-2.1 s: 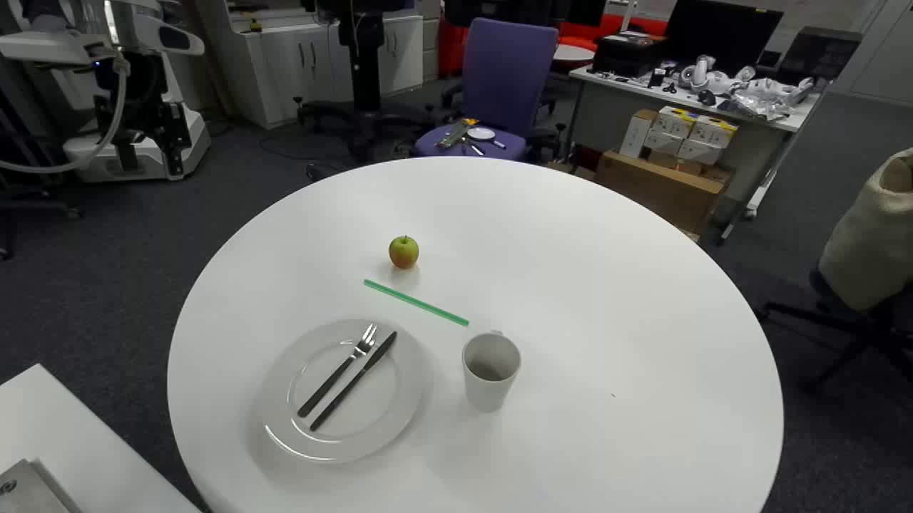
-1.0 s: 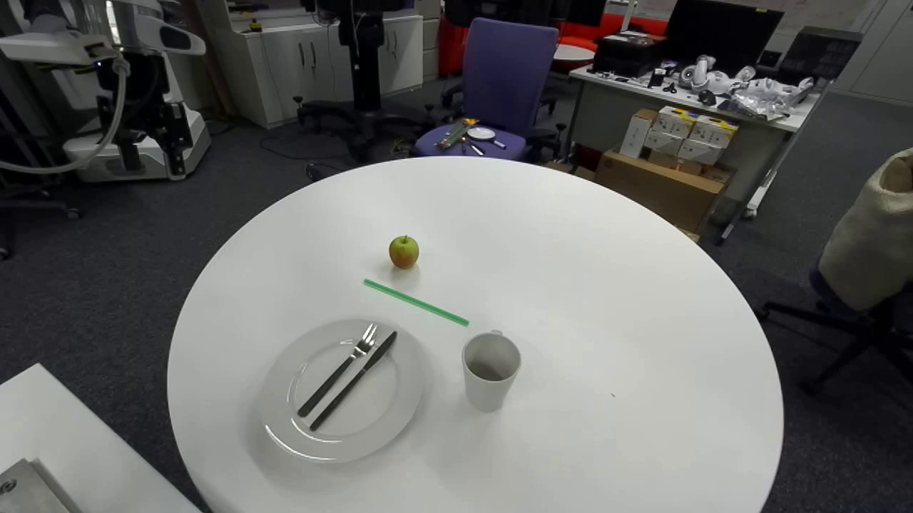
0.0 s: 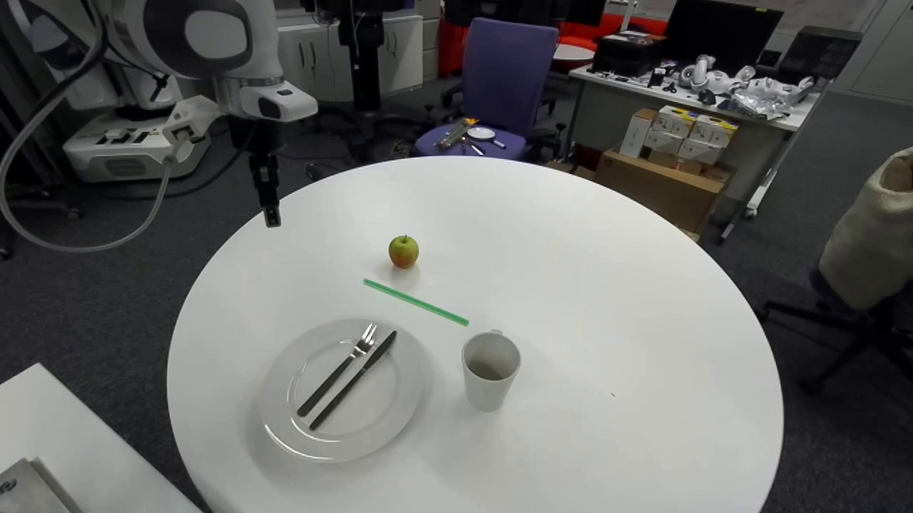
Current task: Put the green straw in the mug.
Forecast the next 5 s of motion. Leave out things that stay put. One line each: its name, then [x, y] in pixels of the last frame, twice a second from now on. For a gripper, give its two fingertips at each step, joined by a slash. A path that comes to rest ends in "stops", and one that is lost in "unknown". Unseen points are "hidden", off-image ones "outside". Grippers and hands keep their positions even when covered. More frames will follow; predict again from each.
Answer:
gripper: [275, 225]/[271, 201] [281, 229]/[285, 203] [289, 229]/[301, 202] [336, 240]/[358, 210] [374, 269]/[399, 239] [382, 279]/[407, 251] [380, 277]/[405, 249] [384, 290]/[408, 262] [393, 294]/[416, 268] [395, 300]/[418, 275] [396, 307]/[419, 282]

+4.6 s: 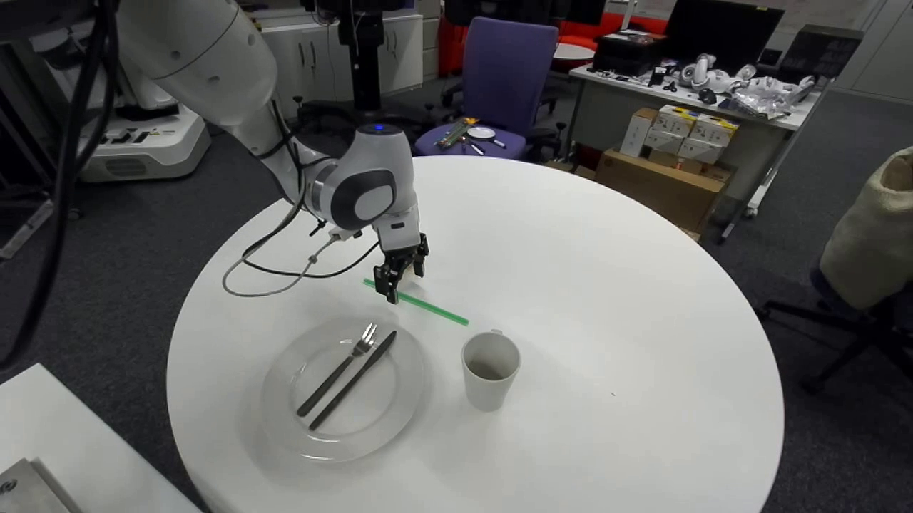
green straw: [417, 302] [418, 301] [419, 300] [420, 299] [424, 297] [424, 283] [422, 264] [420, 244] [438, 238] [467, 246] [480, 245]
gripper: [395, 302]/[419, 277] [397, 305]/[419, 283] [409, 295]/[417, 286] [409, 294]/[417, 285] [414, 290]/[415, 289] [415, 290]/[415, 289] [415, 275]/[416, 275] [410, 240]/[411, 240] [427, 223]/[427, 223] [464, 234]/[465, 234] [487, 225]/[488, 225]

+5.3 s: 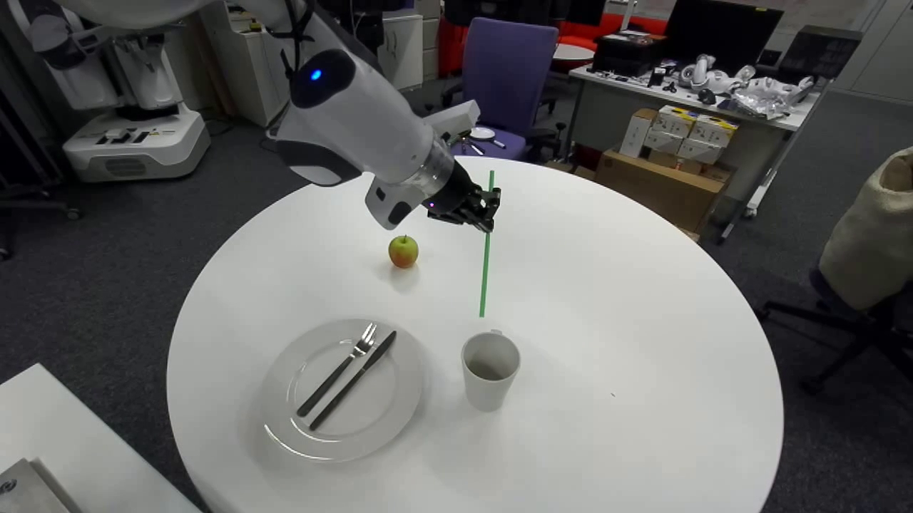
green straw: [486, 244] [478, 246] [469, 215] [460, 183] [450, 141] [440, 94] [424, 121] [407, 197] [400, 215] [401, 223] [419, 212]
gripper: [490, 230]/[490, 230] [511, 253]/[512, 253] [504, 238]/[505, 238] [464, 184]/[465, 184] [453, 112]/[453, 112] [435, 57]/[436, 57] [426, 83]/[426, 83] [408, 202]/[408, 202] [382, 228]/[382, 228] [396, 227]/[396, 227] [414, 211]/[414, 211]

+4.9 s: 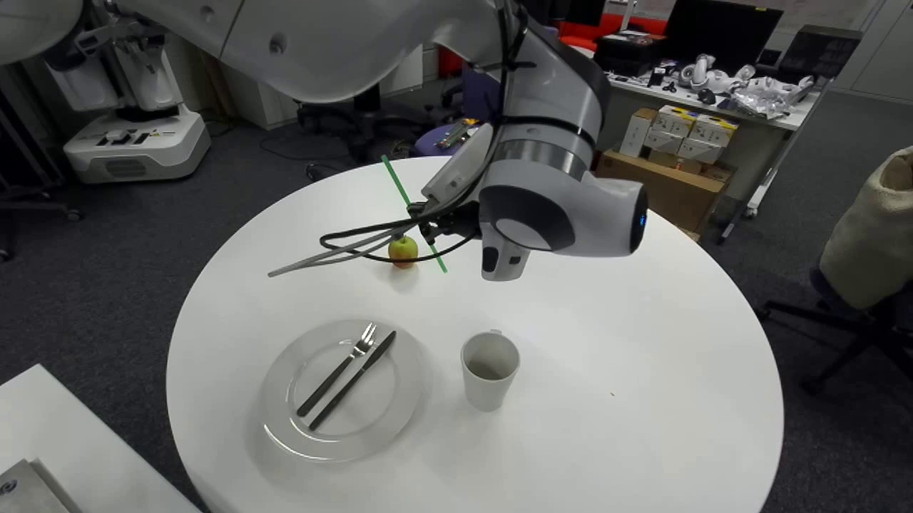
green straw: [414, 214] [435, 207] [458, 219] [470, 229] [477, 236] [481, 239] [484, 244] [480, 260] [475, 270] [468, 281] [469, 296]
gripper: [409, 215]/[410, 215] [430, 208]/[431, 207] [454, 220]/[455, 219] [467, 230]/[468, 230] [476, 235]/[477, 235] [482, 237]/[483, 237] [481, 241]/[482, 241] [474, 258]/[475, 257] [473, 266]/[474, 266] [461, 274]/[462, 274] [462, 289]/[462, 289]

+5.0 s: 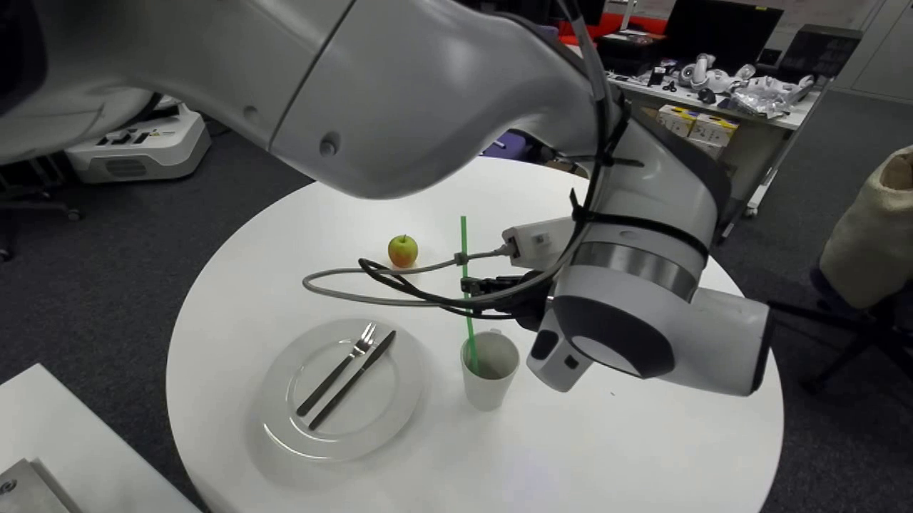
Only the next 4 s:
green straw: [469, 296] [469, 305] [469, 312] [469, 319] stops
gripper: [462, 289]/[462, 289] [465, 298]/[466, 297] [452, 309]/[475, 303] [456, 330]/[499, 316] [474, 323]/[515, 304] [481, 296]/[513, 274] [462, 230]/[479, 210] [433, 193]/[434, 173] [433, 208]/[418, 181]

